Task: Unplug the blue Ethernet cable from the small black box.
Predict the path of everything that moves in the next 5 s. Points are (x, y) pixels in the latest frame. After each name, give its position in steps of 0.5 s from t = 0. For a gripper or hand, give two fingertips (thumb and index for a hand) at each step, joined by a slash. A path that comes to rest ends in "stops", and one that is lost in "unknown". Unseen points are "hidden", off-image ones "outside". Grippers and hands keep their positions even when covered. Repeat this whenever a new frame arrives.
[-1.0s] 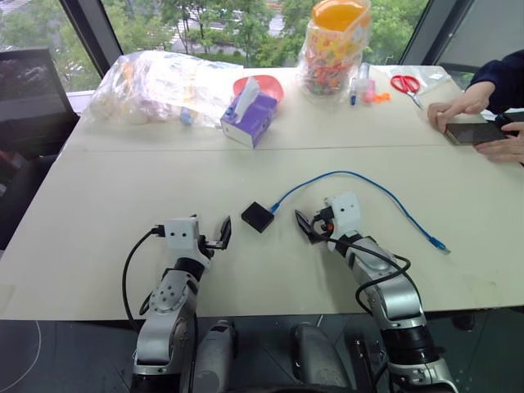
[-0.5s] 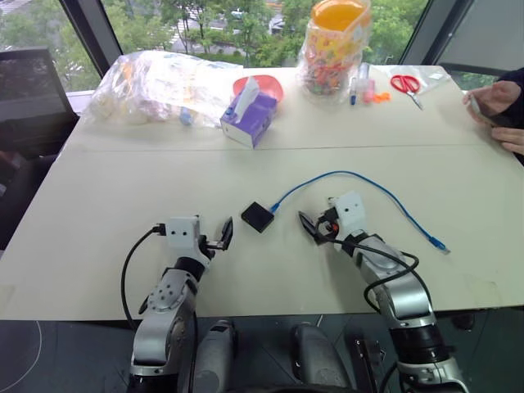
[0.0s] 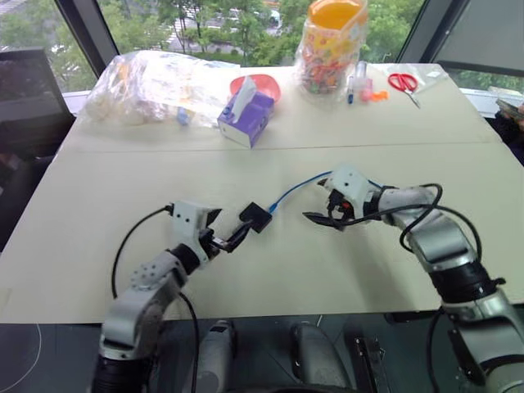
small black box: (255, 217) (251, 218) (247, 217) (244, 216) (246, 170) (231, 156) (229, 161) (232, 166) (215, 192) (215, 181) (213, 181)
blue Ethernet cable: (365, 195) (360, 194) (355, 195) (354, 195) (354, 188) (341, 185) (339, 186) (341, 188) (334, 199) stops
left robot gripper: (223, 209)/(252, 220) (211, 200)/(235, 221) (194, 211)/(220, 231) (174, 205)/(203, 222) (192, 169)/(219, 181) (215, 166)/(238, 175) (232, 163)/(240, 170) (234, 168)/(242, 174) (215, 192)/(219, 199) (212, 183)/(216, 192) (210, 183)/(215, 192)
right robot gripper: (302, 214)/(317, 183) (279, 213)/(266, 179) (271, 210)/(253, 183) (271, 205)/(264, 199) (267, 171)/(268, 165) (257, 155)/(258, 147) (255, 158)/(255, 151) (255, 168)/(258, 155) (260, 188)/(260, 162) (245, 196)/(243, 177) (238, 191)/(242, 179)
human hand on the left: (508, 113)/(497, 102) (508, 119)/(504, 126) (493, 114)/(490, 124) (490, 113)/(486, 124) (499, 118)/(497, 127) (496, 119)/(488, 127) (501, 115)/(498, 127) stops

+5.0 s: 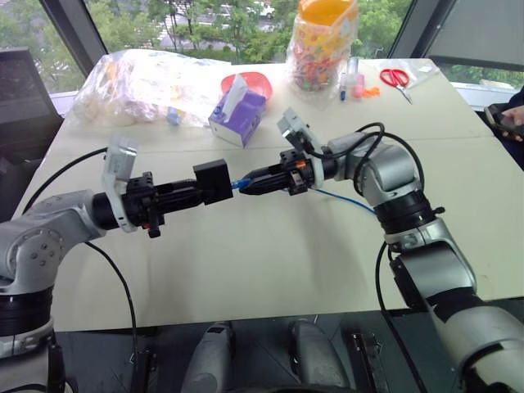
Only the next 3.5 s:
small black box: (213, 181) (216, 184) (217, 185) (217, 187) (216, 188) (246, 170) (250, 178) (249, 185)
blue Ethernet cable: (332, 197) (332, 198) (332, 198) (332, 198) (374, 180) (382, 182) stops
left robot gripper: (210, 183)/(215, 192) (213, 185)/(217, 194) (214, 186)/(219, 195) (215, 188)/(219, 197) (215, 188)/(219, 198) (244, 170)/(249, 177) (242, 177)/(254, 188) (234, 182)/(257, 200)
right robot gripper: (238, 191)/(242, 179) (239, 194)/(241, 184) (238, 194)/(240, 186) (237, 196)/(237, 189) (287, 167)/(287, 163) (293, 163)/(302, 155) (293, 164)/(317, 143) (291, 179)/(314, 156)

